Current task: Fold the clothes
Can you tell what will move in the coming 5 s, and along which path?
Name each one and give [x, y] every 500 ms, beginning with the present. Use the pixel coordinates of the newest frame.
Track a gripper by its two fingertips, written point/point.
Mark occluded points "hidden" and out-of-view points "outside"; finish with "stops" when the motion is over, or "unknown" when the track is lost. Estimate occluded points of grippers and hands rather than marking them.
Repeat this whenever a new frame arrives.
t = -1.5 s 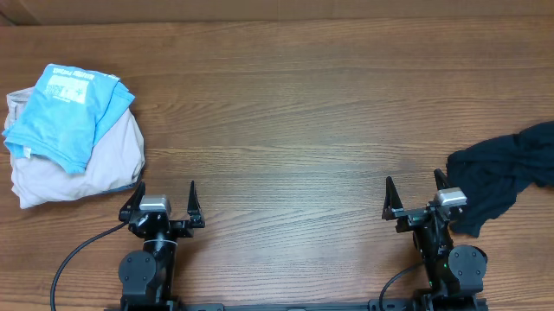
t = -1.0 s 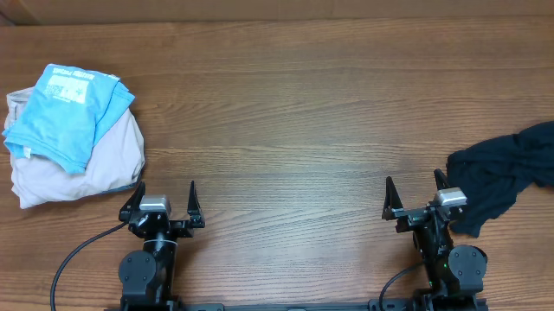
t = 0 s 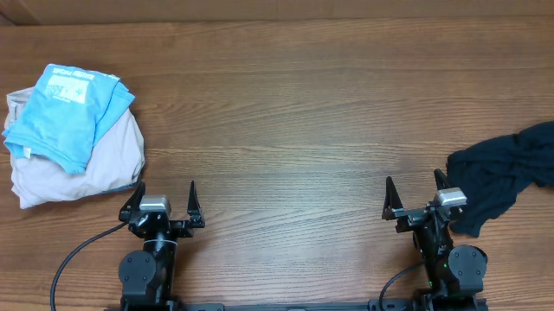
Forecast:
black t-shirt: [506, 171] [506, 171] [506, 171] [505, 171] [504, 170] [449, 152] [395, 134] [358, 127] [346, 149] [350, 143] [351, 141]
robot's left gripper: [145, 184]/[192, 182] [146, 184]/[193, 183] [132, 171]/[183, 169] [139, 150]/[188, 148] [143, 153]/[191, 151] [143, 153]/[191, 151] [143, 152]/[191, 150] [141, 143]/[190, 141] [164, 129]/[206, 129] [236, 124]/[271, 129] [276, 127]/[302, 125]
robot's right gripper: [388, 179]/[434, 171] [389, 178]/[433, 172] [415, 162]/[464, 165] [404, 130]/[450, 137] [433, 139]/[472, 158] [451, 170]/[452, 171] [390, 110]/[391, 110] [324, 107]/[324, 107] [334, 140]/[350, 137] [366, 132]/[388, 132] [388, 132]/[410, 137]

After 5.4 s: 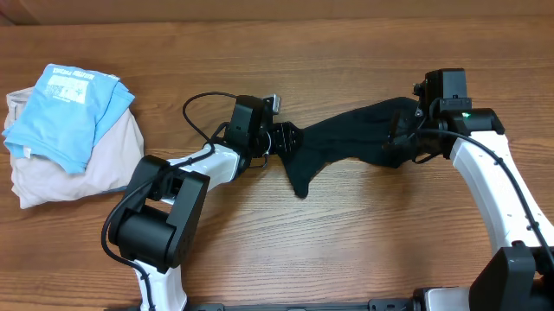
black t-shirt: [351, 141] [351, 141] [344, 104] [325, 85] [301, 75] [269, 88] [288, 78] [273, 84] [283, 83] [304, 97] [325, 111]
robot's left gripper: [288, 136]/[301, 134] [295, 134]/[295, 134] [303, 57]/[303, 57] [297, 26]/[297, 26] [285, 6]/[285, 6] [274, 7]/[274, 7] [273, 6]/[273, 6] [273, 10]/[273, 10] [273, 8]/[273, 9] [273, 9]/[274, 9] [240, 9]/[244, 10]
robot's right gripper: [389, 132]/[411, 137] [389, 132]/[412, 137] [395, 128]/[422, 135] [354, 128]/[379, 125] [337, 122]/[351, 117] [333, 124]/[348, 118] [320, 127]/[333, 119] [315, 127]/[329, 117] [299, 134]/[314, 121] [310, 125]/[310, 124] [367, 71]/[367, 71]

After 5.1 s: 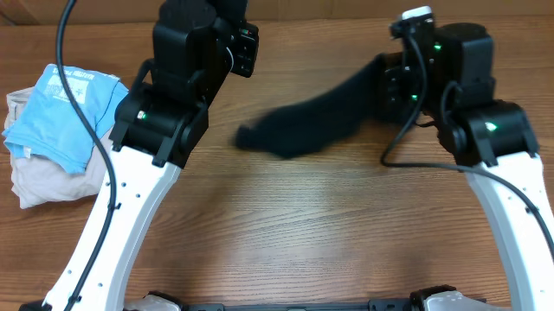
black t-shirt: [329, 114] [359, 122] [353, 133] [323, 145] [312, 150] [312, 150] [312, 150] [312, 151] [306, 134] [292, 101] [284, 84]
robot's left gripper: [238, 13]/[239, 13] [236, 32]/[240, 34] [235, 34]/[245, 37] [247, 45]/[264, 51] [257, 89]/[273, 95] [225, 146]/[239, 147] [222, 162]/[236, 160] [237, 158]/[238, 158] [250, 119]/[250, 119] [259, 2]/[259, 2] outside
robot's right gripper: [382, 63]/[382, 63] [396, 73]/[397, 73] [355, 51]/[356, 51] [386, 49]/[389, 48] [404, 101]/[411, 100] [406, 104]/[419, 103] [407, 104]/[420, 103] [406, 104]/[419, 103] [392, 107]/[405, 106] [351, 119]/[362, 117] [287, 139]/[300, 129]

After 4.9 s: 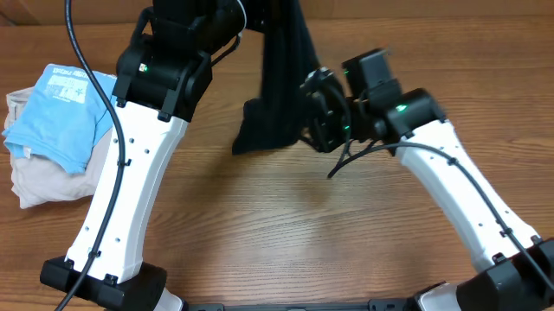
black t-shirt: [281, 86] [293, 76] [304, 66] [306, 61] [301, 60] [298, 64] [304, 68] [303, 82] [303, 89] [297, 92] [286, 106]
robot's left gripper: outside outside outside outside outside outside outside outside [169, 1]/[169, 1] [170, 5]/[171, 5] [181, 37]/[181, 37]
robot's right gripper: [296, 137]/[309, 128] [260, 140]/[278, 128] [263, 122]/[285, 118] [284, 110]/[288, 110] [270, 97]/[288, 98] [264, 98]/[279, 98] [287, 112]/[287, 112] [374, 94]/[374, 94] [420, 87]/[420, 87] [416, 97]/[416, 97] [398, 130]/[401, 130]

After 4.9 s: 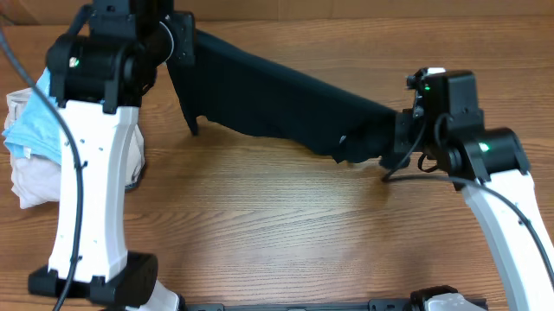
black t-shirt: [286, 104] [288, 113] [287, 117] [287, 117] [287, 117] [287, 117] [287, 117] [296, 99] [309, 79] [307, 98] [303, 113]
robot's left gripper: [175, 31]/[176, 31] [200, 46]/[200, 46] [206, 55]/[207, 55] [206, 56]/[206, 56] [206, 56]/[206, 56] [206, 56]/[206, 56] [206, 54]/[207, 54] [197, 31]/[197, 31] [137, 5]/[137, 5] [110, 38]/[116, 38] [149, 4]/[150, 4]
robot's right gripper: [401, 125]/[404, 125] [381, 115]/[396, 114] [376, 112]/[393, 110] [369, 137]/[383, 134] [376, 137]/[394, 133] [381, 134]/[389, 132] [384, 132]/[384, 132] [421, 68]/[421, 68] [500, 49]/[500, 49] outside [483, 16]/[484, 16]

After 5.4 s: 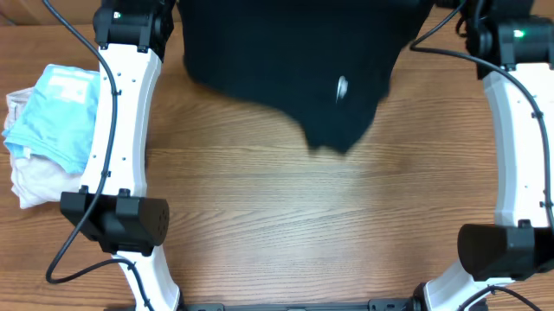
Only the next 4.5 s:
black t-shirt: [303, 54] [339, 26] [348, 60] [348, 62] [348, 62] [348, 62] [343, 65] [318, 81] [307, 89] [307, 89]
robot's left gripper: outside [172, 20]/[180, 20] [222, 100]/[222, 100] [257, 82]/[280, 82] [263, 84]/[284, 84] [268, 87]/[278, 86] [267, 94]/[268, 94] [195, 105]/[195, 104] [192, 114]/[192, 114] [174, 81]/[174, 81]
robot's right gripper: outside [482, 47]/[482, 47] [441, 113]/[442, 113] [438, 112]/[438, 113] [438, 112]/[438, 112] [438, 113]/[438, 113] [438, 113]/[438, 113] [439, 125]/[439, 125] [452, 140]/[452, 140] [454, 113]/[455, 113]

